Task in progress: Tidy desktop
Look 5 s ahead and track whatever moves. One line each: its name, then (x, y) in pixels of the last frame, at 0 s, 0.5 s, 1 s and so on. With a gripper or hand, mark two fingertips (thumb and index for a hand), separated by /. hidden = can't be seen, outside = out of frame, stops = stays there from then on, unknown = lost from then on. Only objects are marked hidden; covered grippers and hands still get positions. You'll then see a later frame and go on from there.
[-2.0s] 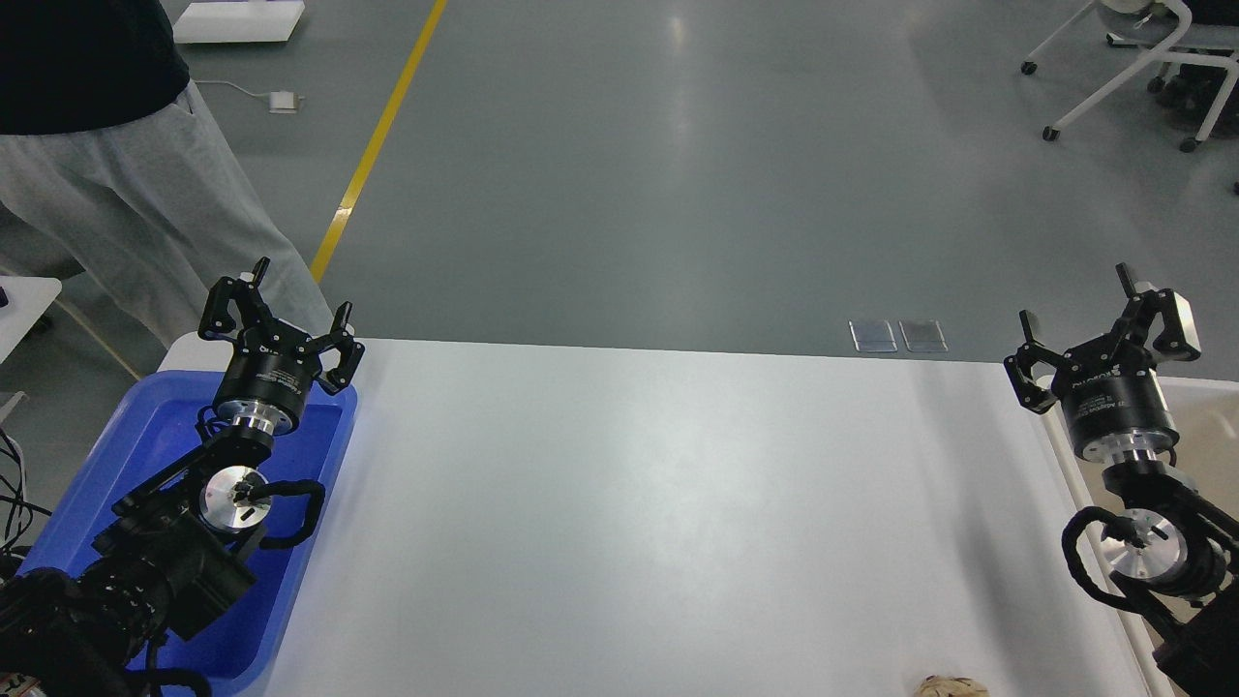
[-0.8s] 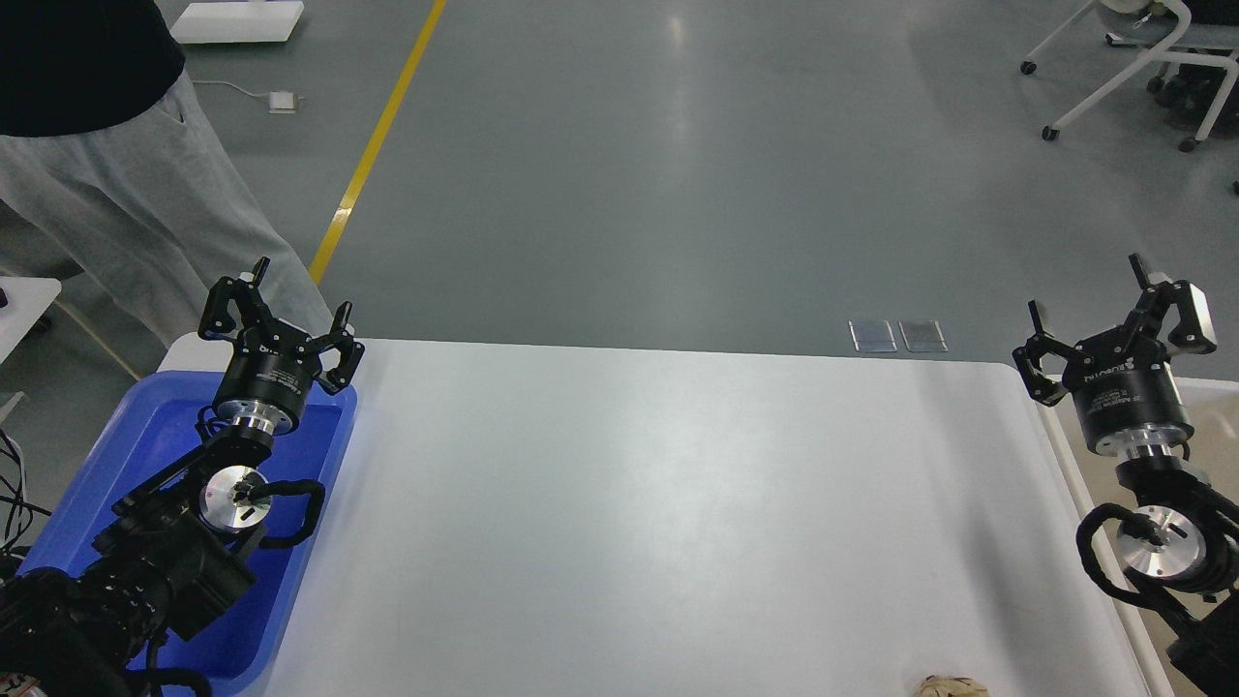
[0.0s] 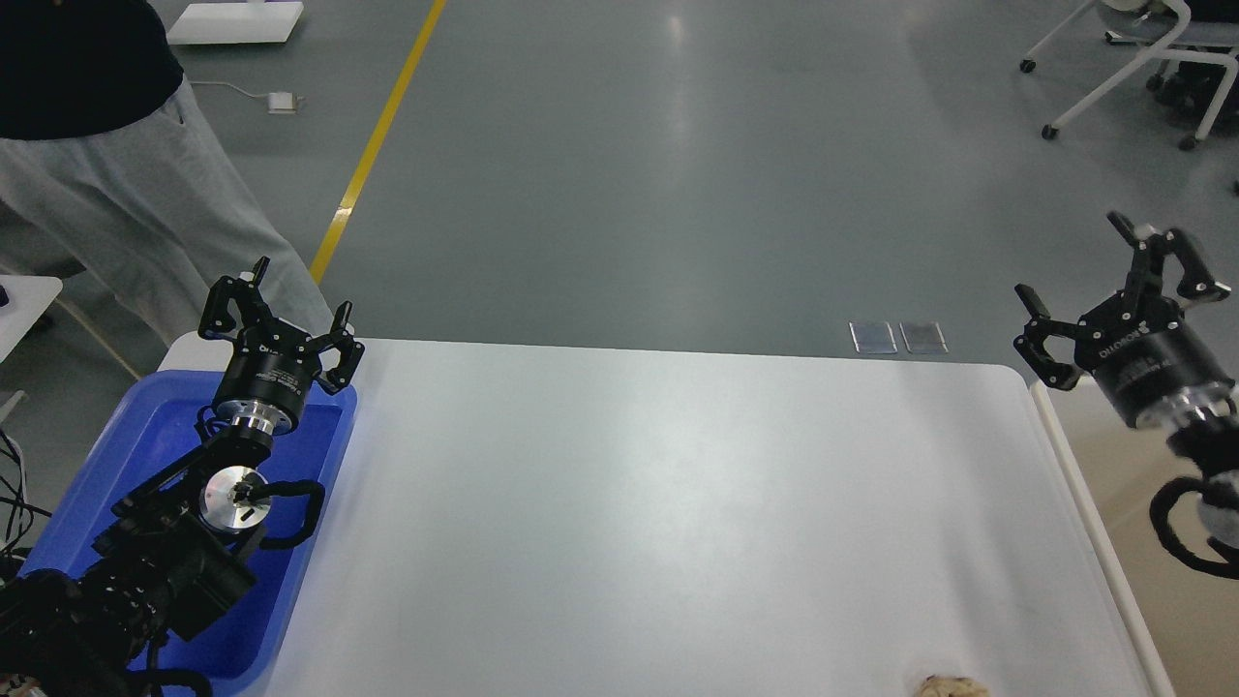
crumpled brown paper ball: (951, 695) (951, 695) (951, 695) (951, 695) (951, 695) (949, 695) (943, 693) (957, 671) (982, 614) (1033, 481) (1074, 374)
hand on the left: outside outside outside outside outside outside (136, 77)/(108, 103) (62, 146)/(49, 162) (43, 170)/(32, 184) (105, 142)/(100, 163) (114, 113)/(108, 128)
robot's right gripper: (1098, 217)/(1021, 284) (962, 319)/(962, 385) (889, 527)/(931, 541) outside/(959, 653) outside/(975, 663) outside/(960, 674) (896, 695)/(906, 684) (909, 670)/(909, 670) (931, 596)/(931, 596) (974, 478)/(974, 478) (1003, 351)/(1003, 351)

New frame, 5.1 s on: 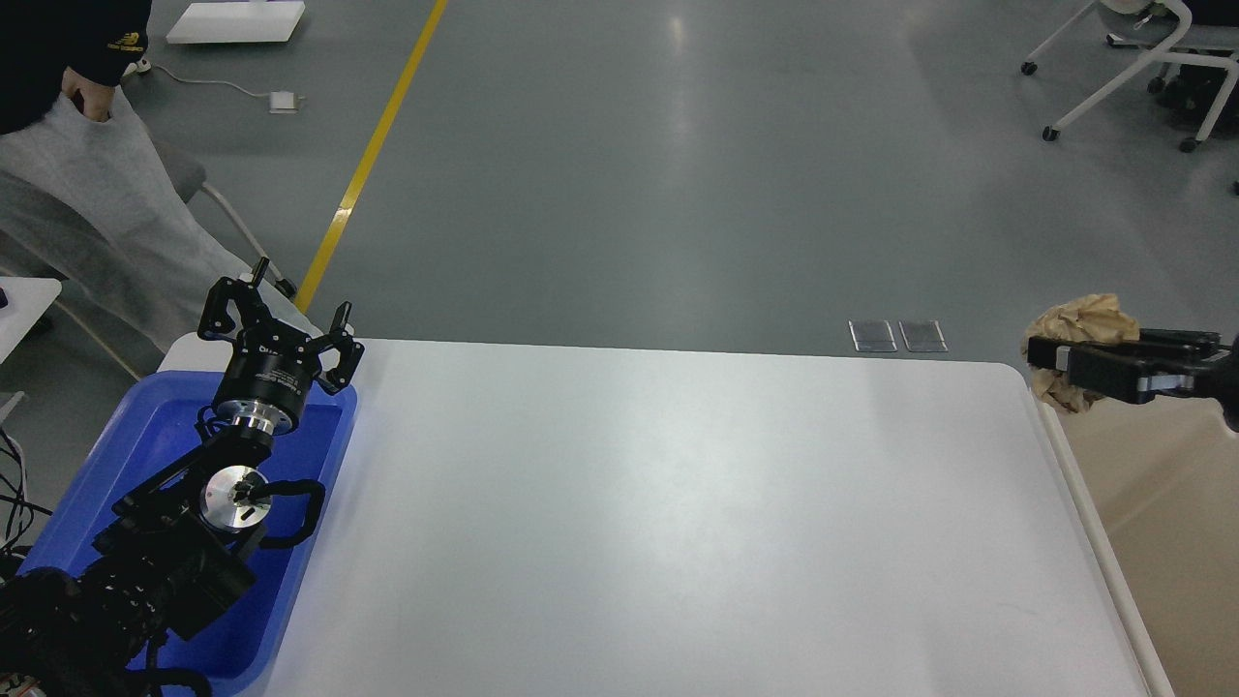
crumpled brown paper ball: (1082, 352) (1162, 310) (1208, 361) (1208, 449) (1210, 521) (1197, 526) (1179, 515) hidden hidden hidden hidden
hand on the left: (112, 107)/(105, 120) outside outside outside outside outside (232, 135)/(219, 146) (559, 259)/(549, 273) (765, 173)/(740, 191) (773, 181)/(758, 196) (930, 269)/(913, 283)
robot's right gripper: (1020, 329)/(1020, 329) (1131, 262)/(1131, 262) (1218, 324)/(1218, 324) (1228, 432)/(1228, 432) outside outside/(1229, 549) outside outside/(1234, 527) (1210, 429)/(1199, 496) outside/(1202, 383) (1172, 298)/(1085, 347)

